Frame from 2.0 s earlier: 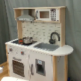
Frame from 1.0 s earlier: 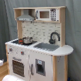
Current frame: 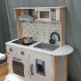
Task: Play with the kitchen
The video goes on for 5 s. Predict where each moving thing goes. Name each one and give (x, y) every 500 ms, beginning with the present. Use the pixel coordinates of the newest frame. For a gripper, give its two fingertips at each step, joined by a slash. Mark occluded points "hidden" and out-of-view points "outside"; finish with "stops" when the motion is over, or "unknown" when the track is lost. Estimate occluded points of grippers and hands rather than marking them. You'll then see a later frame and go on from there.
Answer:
white robot gripper: (0, 53)/(6, 54) (1, 52)/(8, 53) (2, 51)/(9, 52) (4, 50)/(11, 52) (5, 49)/(12, 52) (6, 49)/(13, 51) (8, 49)/(14, 51) (8, 49)/(14, 50) (9, 49)/(13, 50) (9, 49)/(13, 50) (9, 49)/(12, 51)

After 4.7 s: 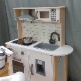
white robot gripper: (9, 49)/(13, 50) (10, 48)/(12, 51) (10, 48)/(12, 51) (10, 48)/(12, 51) (9, 47)/(13, 52) (9, 47)/(12, 53) (7, 47)/(11, 54) (5, 49)/(9, 56) (2, 51)/(6, 59) (2, 52)/(7, 61) (3, 53)/(7, 62)

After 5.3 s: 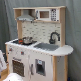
white oven door with window and gray handle: (18, 68) (18, 68) (18, 68) (18, 68) (18, 68) (18, 68) (18, 68) (18, 68) (18, 69) (17, 69) (16, 69)
white robot gripper: (5, 54)/(8, 62) (8, 55)/(10, 63) (10, 55)/(11, 64) (13, 56)/(13, 65) (15, 57)/(15, 66) (18, 57)/(17, 65) (19, 56)/(18, 65) (19, 57)/(19, 64) (18, 58)/(18, 62) (17, 60)/(17, 62) (16, 60)/(16, 62)

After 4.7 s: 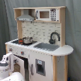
white oven door with window and gray handle: (16, 69) (16, 70) (15, 70) (13, 70) (12, 70) (11, 70) stops
white robot gripper: (16, 60)/(16, 62) (15, 60)/(16, 62) (14, 61)/(14, 63) (13, 61)/(13, 63) (11, 61)/(11, 63) (10, 61)/(10, 66) (10, 61)/(10, 68) (9, 62)/(10, 70) (7, 58)/(8, 67) (4, 53)/(5, 63) (2, 50)/(4, 59)

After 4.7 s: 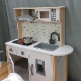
white robot gripper: (3, 52)/(5, 61) (2, 49)/(4, 59) (1, 46)/(3, 56) (1, 43)/(3, 53) (2, 40)/(5, 50) (3, 37)/(5, 47) (4, 38)/(6, 47) (5, 39)/(7, 49) (6, 41)/(7, 50) (8, 43)/(9, 50) (10, 45)/(11, 52)

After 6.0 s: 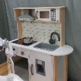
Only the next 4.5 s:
white robot gripper: (14, 49)/(16, 56) (16, 50)/(17, 57) (17, 52)/(18, 58) (18, 53)/(19, 60) (18, 54)/(20, 61) (18, 54)/(21, 62) (18, 54)/(20, 62) (18, 55)/(20, 62) (18, 57)/(21, 64) (18, 58)/(21, 65)

